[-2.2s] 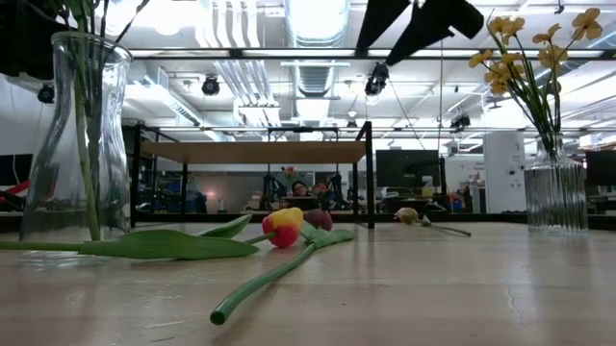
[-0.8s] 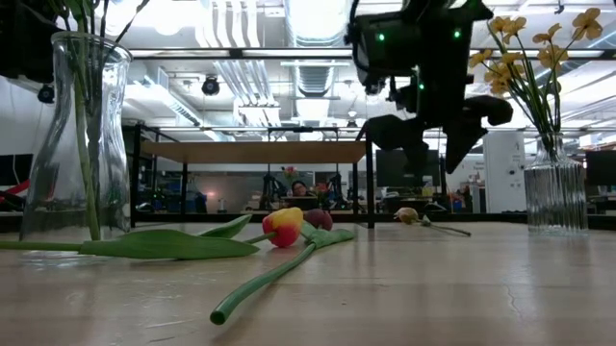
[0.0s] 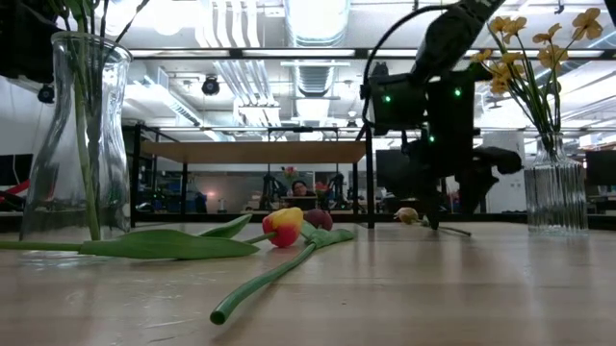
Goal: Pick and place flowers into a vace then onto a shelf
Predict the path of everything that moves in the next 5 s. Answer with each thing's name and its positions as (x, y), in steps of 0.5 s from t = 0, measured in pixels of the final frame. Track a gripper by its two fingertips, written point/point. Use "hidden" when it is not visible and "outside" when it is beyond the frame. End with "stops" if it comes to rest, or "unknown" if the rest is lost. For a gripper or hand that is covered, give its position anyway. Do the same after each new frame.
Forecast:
pale pink rose: (431, 222) (431, 222) (437, 202) (442, 181) (448, 161) (444, 135) (404, 82) (361, 60) (327, 69) (318, 53) (300, 35)
robot's left gripper: (123, 64)/(104, 55) (123, 64)/(104, 55) (123, 65)/(104, 56) (123, 65)/(104, 56) (123, 65)/(104, 56) (123, 65)/(104, 56) (123, 63)/(105, 54) (123, 60)/(105, 50) (124, 54)/(106, 43) (124, 49)/(106, 37) (134, 24)/(116, 9)
robot's right gripper: (434, 226)/(461, 220) (433, 236)/(456, 232) (442, 236)/(443, 236) (441, 201)/(441, 201) (462, 149)/(462, 149) (479, 119)/(479, 119) (446, 87)/(446, 87) (380, 65)/(380, 65) (372, 119)/(372, 119) (327, 33)/(327, 33) (302, 45)/(302, 45)

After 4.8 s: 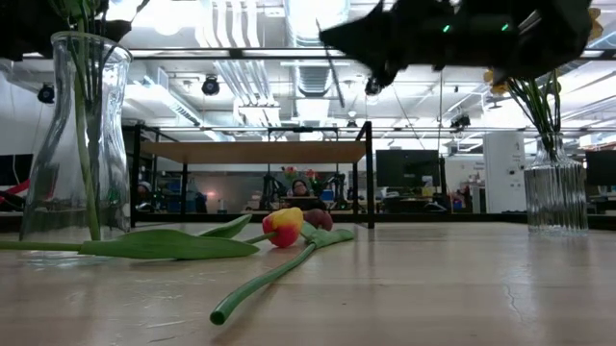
pale pink rose: (321, 34) (292, 30) (285, 28) (285, 28) (285, 26) (283, 19) (256, 14) (240, 12) (234, 16) (229, 17) (225, 19)
robot's left gripper: (126, 27)/(107, 12) outside outside outside outside outside outside outside outside outside outside
robot's right gripper: (320, 36)/(320, 36) (284, 34)/(284, 34) (283, 26)/(283, 26) (284, 25)/(284, 25) (284, 23)/(284, 23) (290, 52)/(291, 56) (359, 47)/(358, 52) (441, 9)/(438, 13) outside (534, 13)/(524, 18) (543, 2)/(532, 8)

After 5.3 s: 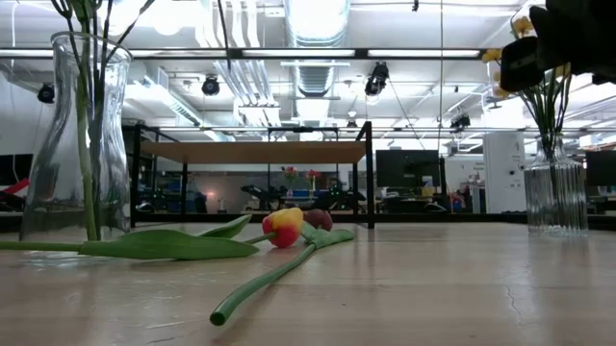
pale pink rose: (222, 19) hidden (97, 8) (101, 27) (104, 49) (104, 71) (106, 82) (107, 96) (108, 101) stops
robot's left gripper: outside outside outside outside outside outside outside outside (102, 13)/outside (69, 113)/(43, 81) (82, 145)/(39, 109)

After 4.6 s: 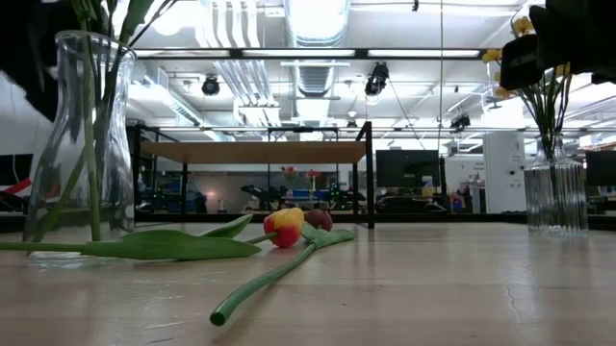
pale pink rose: (108, 101) (108, 101) (108, 101) (108, 101) (109, 101) (113, 102) (117, 104) (155, 110) (208, 123) (219, 132) (220, 134)
smooth glass vase with flowers: (83, 144) (83, 144) (83, 144) (83, 144) (84, 144) (89, 145) (94, 146) (138, 153) (202, 167) (216, 174) (217, 175)
robot's left gripper: (75, 119)/(46, 84) (87, 136)/(40, 97) (97, 116)/(25, 73) (116, 105)/(48, 64) (147, 113)/(65, 76) (176, 131)/(97, 100) (178, 132)/(115, 115) (194, 133)/(164, 127) (236, 150)/(232, 150) (240, 160)/(243, 158) (237, 166)/(240, 163)

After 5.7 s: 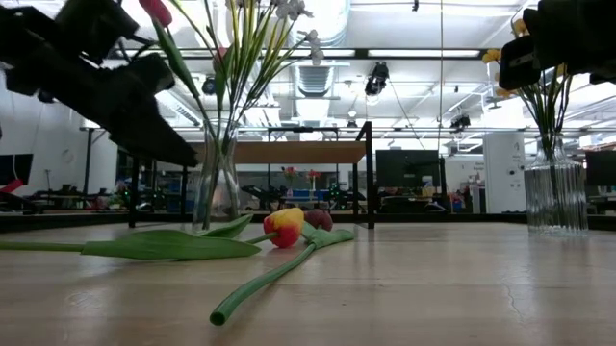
red and yellow tulip: (152, 240) (152, 240) (152, 240) (152, 240) (152, 240) (152, 240) (152, 240) (152, 240) (150, 240) (153, 187) (162, 109)
robot's left gripper: (200, 152)/(199, 143) (161, 146)/(151, 119) (141, 133)/(122, 87) (76, 132)/(54, 82) (62, 137)/(57, 83) (76, 180)/(71, 158) (71, 231)/(81, 230) (54, 257)/(61, 266) (13, 269)/(3, 276) outside outside
robot's right gripper: (534, 9)/(524, 14) outside outside outside outside outside stops

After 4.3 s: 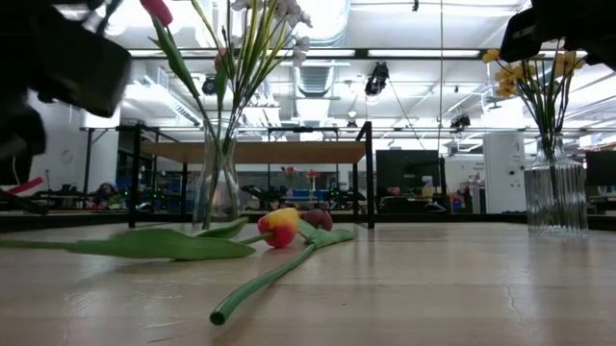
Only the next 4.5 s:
red and yellow tulip: (147, 239) (162, 109) hidden (73, 34) (77, 28) (81, 22) (107, 17) (146, 13) (187, 10) (213, 19)

